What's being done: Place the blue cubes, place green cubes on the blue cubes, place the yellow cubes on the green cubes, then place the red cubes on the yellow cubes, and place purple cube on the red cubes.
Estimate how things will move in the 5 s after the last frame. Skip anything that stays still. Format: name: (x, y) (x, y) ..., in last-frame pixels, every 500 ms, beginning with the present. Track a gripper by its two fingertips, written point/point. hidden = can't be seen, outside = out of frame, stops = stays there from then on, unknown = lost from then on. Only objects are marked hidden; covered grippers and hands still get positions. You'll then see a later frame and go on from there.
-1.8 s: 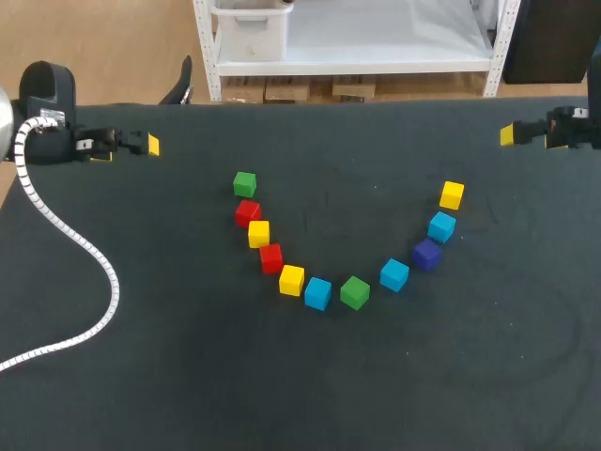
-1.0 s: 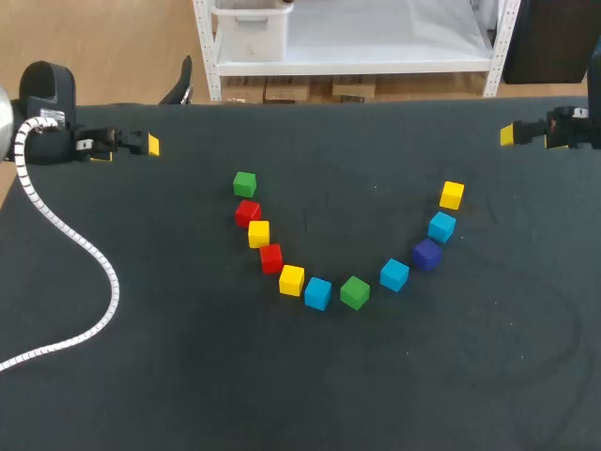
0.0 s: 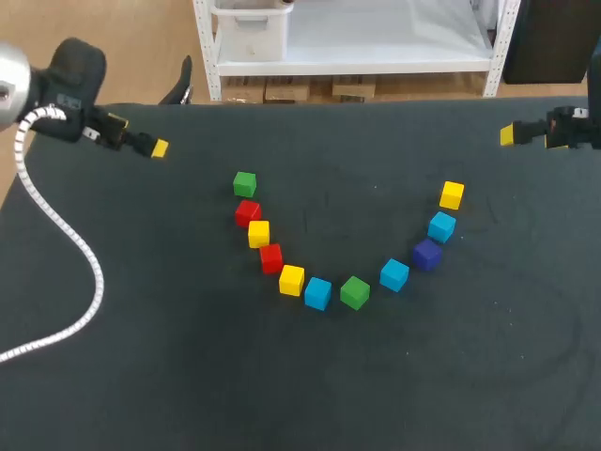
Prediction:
robot's left gripper: (124, 127)/(161, 148) (140, 112)/(155, 144) (164, 107)/(167, 143) (168, 107)/(167, 141) (235, 98)/(235, 138) (256, 93)/(254, 132) (229, 102)/(226, 140) (217, 127)/(212, 171) stops
robot's right gripper: (506, 140)/(548, 144) (506, 140)/(548, 144) (506, 140)/(548, 144) (506, 140)/(548, 144) (506, 140)/(548, 144) (506, 140)/(548, 144) (505, 140)/(548, 144) (506, 140)/(548, 144) (505, 140)/(548, 144) (506, 140)/(548, 144) (516, 124)/(555, 111)

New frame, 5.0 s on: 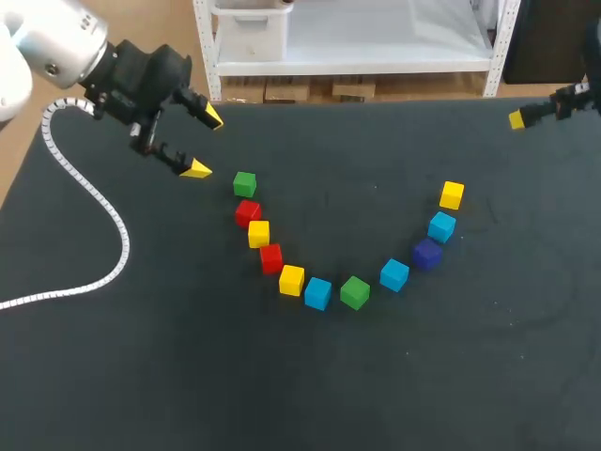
robot's right gripper: (516, 124)/(555, 111) (539, 121)/(558, 91) (562, 128)/(553, 91) (550, 118)/(519, 80) (508, 130)/(449, 108) (477, 151)/(415, 132) (468, 197)/(407, 176) (439, 234)/(385, 208) (439, 252)/(389, 222) (431, 265)/(384, 229) (425, 277)/(376, 244)

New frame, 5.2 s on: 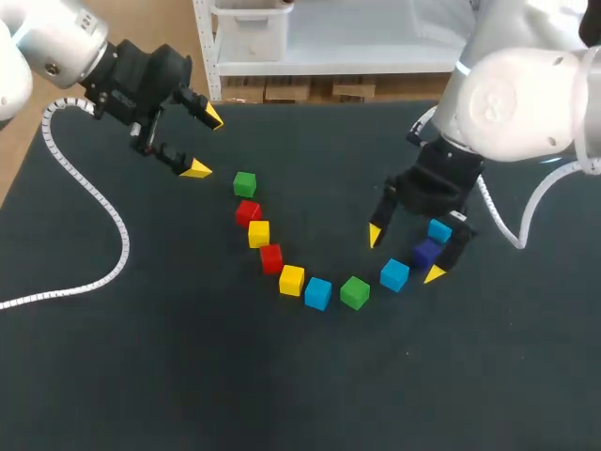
light blue cube: (394, 275) (394, 275) (394, 275) (388, 265) (382, 255) (374, 233) (364, 232) (358, 219) (349, 211) (340, 210) (335, 215)
robot's right gripper: (423, 278)/(374, 246) (423, 284)/(374, 253) (417, 281)/(375, 254) (398, 273)/(382, 263) (391, 256)/(378, 244) (381, 237)/(374, 222) (372, 236)/(368, 222) (367, 221)/(364, 206) (355, 216)/(353, 201) (345, 215)/(342, 201) (341, 220)/(340, 207)

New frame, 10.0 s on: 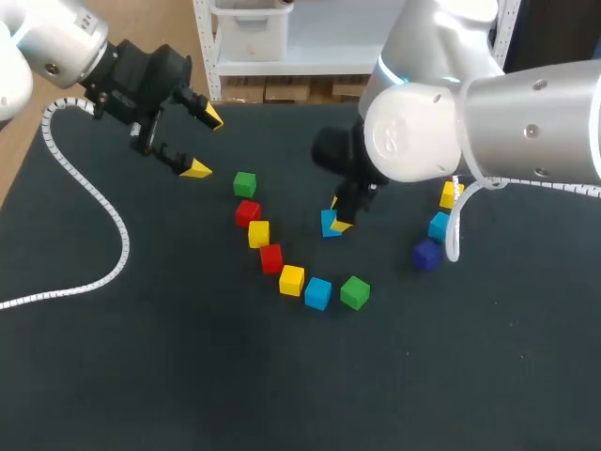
robot's right gripper: (337, 228)/(336, 215) (337, 230)/(336, 213) (342, 234)/(337, 198) (388, 220)/(366, 188) (421, 209)/(383, 181) (476, 222)/(426, 197) (491, 232)/(442, 206) (485, 225)/(435, 201) (472, 225)/(422, 203) (461, 226)/(426, 211) (446, 223)/(430, 216)

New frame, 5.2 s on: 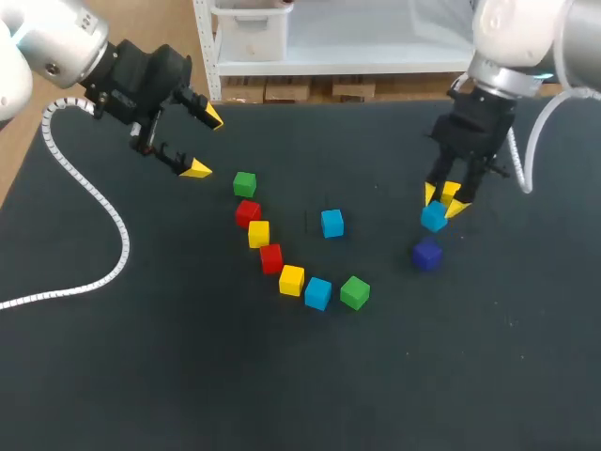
light blue cube: (435, 216) (410, 204) (379, 209) (366, 213) (359, 213) (360, 213) (360, 217) (360, 221) stops
robot's right gripper: (445, 215)/(430, 206) (418, 201)/(410, 190) (385, 212)/(381, 200) (371, 217)/(368, 205) (364, 216)/(361, 204) (366, 217)/(363, 204) (366, 222)/(363, 209) stops

